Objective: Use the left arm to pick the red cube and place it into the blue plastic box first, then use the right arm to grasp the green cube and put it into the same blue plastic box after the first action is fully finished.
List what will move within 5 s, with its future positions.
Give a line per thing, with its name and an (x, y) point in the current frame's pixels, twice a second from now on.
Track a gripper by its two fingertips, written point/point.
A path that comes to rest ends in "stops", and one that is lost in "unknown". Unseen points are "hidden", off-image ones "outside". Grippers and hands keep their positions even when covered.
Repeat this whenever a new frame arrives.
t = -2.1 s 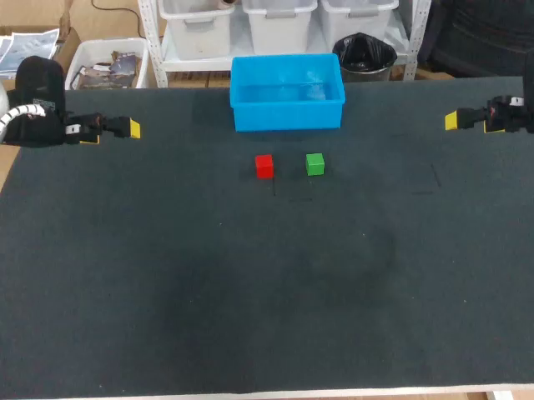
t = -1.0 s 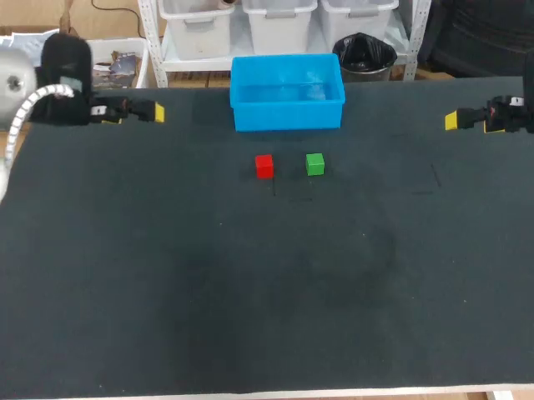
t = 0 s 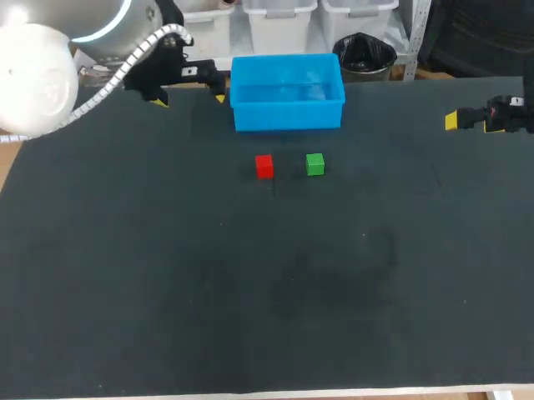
red cube: (264, 167) (264, 167) (264, 167) (264, 167) (264, 167) (264, 167) (264, 167) (264, 167) (264, 167) (263, 159) (262, 151)
robot's left gripper: (166, 102)/(217, 98) (177, 99)/(229, 98) (204, 100)/(256, 98) (216, 104)/(266, 100) (216, 103)/(266, 99) (226, 124)/(275, 121) (234, 139)/(280, 136) (232, 159)/(277, 157) (231, 173)/(275, 171) (236, 175)/(279, 173) (250, 174)/(265, 173)

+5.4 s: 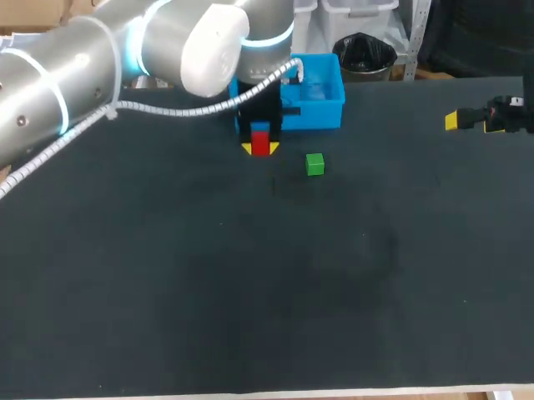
red cube: (260, 143) (258, 104) (254, 77) (255, 57) (255, 58) (259, 67) (270, 92) (275, 103) stops
robot's left gripper: (250, 152)/(266, 151) (248, 108)/(265, 106) (247, 88)/(263, 84) (249, 64)/(264, 57) (251, 68)/(264, 61) (255, 78)/(268, 71) (241, 77)/(275, 58) (230, 67)/(270, 48) (219, 71)/(261, 54) (218, 76)/(261, 62) (209, 68)/(249, 69)

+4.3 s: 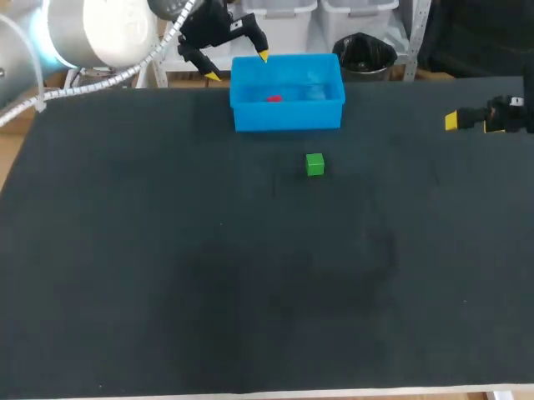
robot's left gripper: (218, 77)/(261, 61) (210, 69)/(252, 64) (205, 69)/(238, 80) (196, 73)/(225, 87) (202, 69)/(228, 88) (201, 66)/(217, 96) (189, 82)/(199, 117) (180, 95)/(193, 129) stops

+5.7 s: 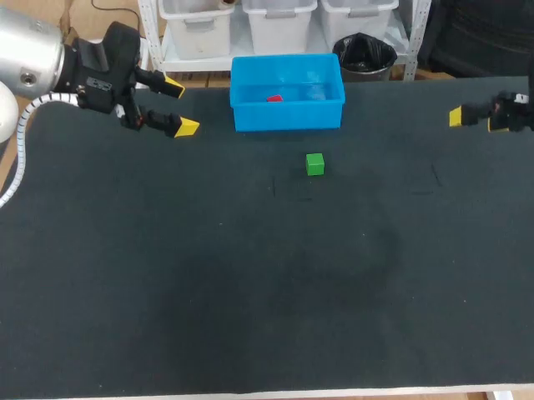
robot's right gripper: (454, 121)/(492, 126) (418, 120)/(461, 119) (388, 118)/(435, 113) (376, 116)/(424, 110) (374, 123)/(422, 114) (346, 114)/(395, 105) (315, 106)/(363, 98) (309, 108)/(357, 99) (308, 106)/(356, 97) (311, 117)/(357, 109) (309, 133)/(354, 126)

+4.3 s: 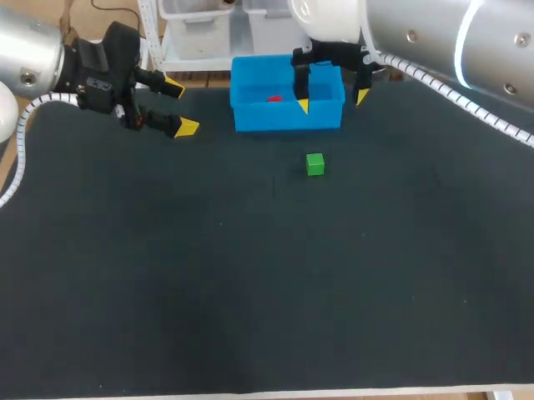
green cube: (315, 164) (315, 164) (315, 164) (315, 164) (315, 164) (315, 164) (318, 150) (324, 127) (330, 104) (332, 87) (334, 69)
robot's right gripper: (310, 112)/(357, 103) (312, 127)/(357, 120) (298, 141)/(343, 136) (292, 155)/(334, 148) (293, 165)/(335, 158) (295, 171)/(337, 165) (306, 174)/(328, 171) (313, 157)/(329, 154) (322, 114)/(338, 111) (326, 92)/(341, 90) (324, 75)/(338, 73)

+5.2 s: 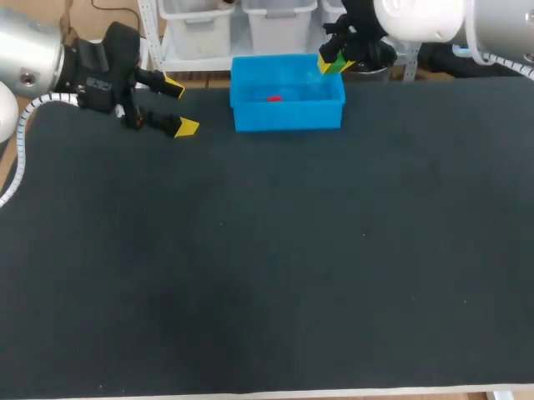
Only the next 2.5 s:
green cube: (335, 62) (335, 61) (330, 60) (325, 63) (320, 77) (315, 95)
robot's right gripper: (324, 71)/(337, 70) (327, 68)/(338, 69) (318, 69)/(329, 68) (316, 71)/(326, 71) (312, 72)/(323, 71) (306, 64)/(331, 63)

